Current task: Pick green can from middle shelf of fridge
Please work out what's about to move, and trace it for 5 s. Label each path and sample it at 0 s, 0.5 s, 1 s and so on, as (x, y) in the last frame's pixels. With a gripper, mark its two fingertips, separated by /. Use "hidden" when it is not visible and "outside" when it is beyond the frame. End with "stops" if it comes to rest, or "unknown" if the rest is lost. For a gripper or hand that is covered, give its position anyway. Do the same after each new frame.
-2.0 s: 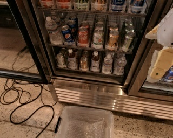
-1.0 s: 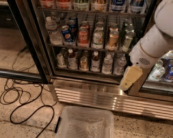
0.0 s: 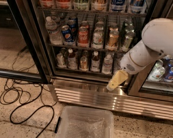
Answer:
robot gripper: (109, 88)/(121, 63) (101, 83)/(115, 62) (99, 80)/(114, 61) (98, 78)/(113, 60) (98, 75)/(112, 59) (101, 72)/(114, 57) (101, 71)/(115, 56) (101, 68)/(116, 55) (102, 61)/(119, 52) (104, 58)/(121, 51) (105, 56)/(122, 50)

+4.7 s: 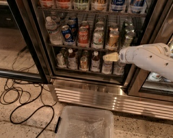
robot gripper: (104, 58)/(121, 51) (105, 55)/(123, 49) (108, 52)/(125, 47) (112, 48)/(129, 45) (116, 45)/(133, 42) (116, 46)/(133, 43) (116, 46)/(134, 43) stops

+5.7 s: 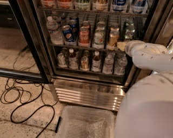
robot gripper: (118, 44)/(135, 43) (118, 44)/(135, 43) (118, 44)/(135, 43) (118, 44)/(135, 43) (118, 43)/(135, 42) (118, 43)/(135, 42) (120, 42)/(133, 42) stops

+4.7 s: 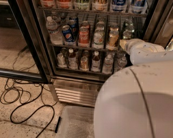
robot gripper: (120, 42)/(133, 42) (120, 42)/(133, 42) (118, 42)/(135, 42) (114, 43)/(137, 42) (114, 43)/(137, 43) (117, 43)/(137, 43) (119, 43)/(137, 44) (120, 43)/(137, 44) stops

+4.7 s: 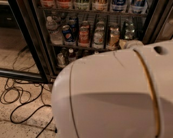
robot gripper: (119, 42)/(137, 43) (119, 42)/(136, 43) (119, 42)/(136, 43) (119, 42)/(136, 43) (119, 42)/(136, 44) (120, 42)/(134, 43) (120, 42)/(134, 43) (120, 42)/(133, 43) (121, 41)/(134, 42) stops

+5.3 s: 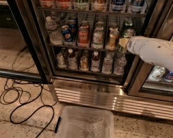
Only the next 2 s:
green can: (126, 41) (125, 44) (125, 48) (123, 54) (121, 59)
robot gripper: (119, 41)/(132, 41) (119, 44)/(132, 43) (118, 48)/(132, 46) (117, 53)/(130, 49) (116, 58)/(129, 53)

